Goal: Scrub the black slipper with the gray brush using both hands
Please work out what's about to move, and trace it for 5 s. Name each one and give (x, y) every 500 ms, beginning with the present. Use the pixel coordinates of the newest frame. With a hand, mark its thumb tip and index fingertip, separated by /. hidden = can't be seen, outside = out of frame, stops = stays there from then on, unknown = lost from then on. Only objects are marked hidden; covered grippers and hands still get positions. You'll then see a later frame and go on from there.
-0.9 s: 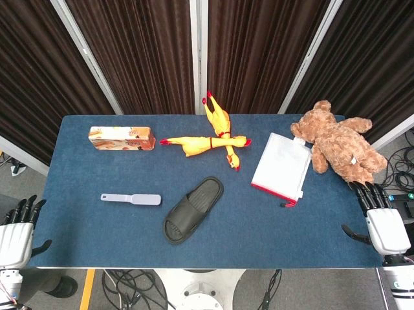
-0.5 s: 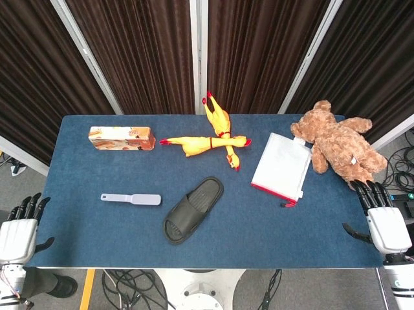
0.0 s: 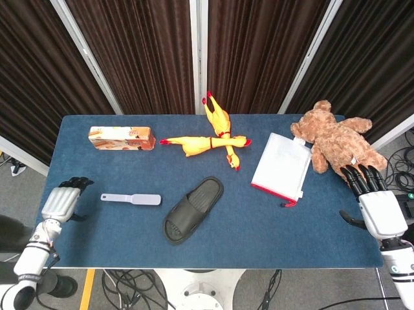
gray brush: (131, 199) (131, 199) (131, 199) (131, 199) (133, 200) (132, 192) (140, 212) (151, 219) (156, 209) (161, 209) (165, 221)
left robot hand: (87, 218)/(94, 182) (104, 214)/(110, 188) (118, 212)/(124, 192) (125, 215)/(131, 194) (129, 211)/(132, 197) (132, 202)/(130, 189) (137, 220)/(141, 206) (145, 225)/(151, 212) (153, 215)/(158, 203) (158, 214)/(163, 202) (161, 225)/(167, 213)
right robot hand: (340, 211)/(341, 168) (340, 212)/(342, 170) (342, 214)/(344, 171) (343, 215)/(346, 172) (343, 216)/(345, 172) (318, 215)/(311, 174) (256, 214)/(228, 182) (223, 206)/(193, 182) (215, 203)/(191, 185) stops

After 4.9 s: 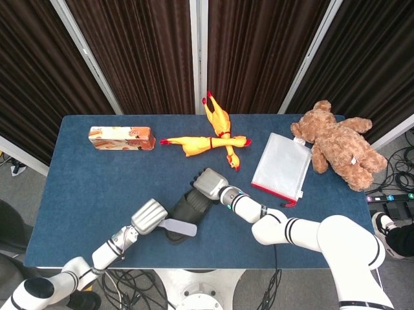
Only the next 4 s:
gray brush: (166, 224) (161, 209) (163, 216) (158, 206) (160, 208) (167, 228) (145, 208) (126, 193) (127, 203)
left robot hand: (162, 229)/(168, 216) (156, 212)/(164, 200) (158, 220)/(166, 207) (154, 212)/(161, 199) (157, 216)/(163, 203) (163, 231)/(170, 220) (140, 214)/(148, 200) (119, 200)/(124, 186) (119, 207)/(125, 169)
right robot hand: (215, 203)/(190, 183) (215, 203)/(190, 183) (215, 204)/(190, 185) (214, 205)/(190, 185) (214, 205)/(189, 185) (213, 205)/(189, 185) (217, 205)/(190, 184) (232, 192)/(204, 162) (278, 191)/(257, 152)

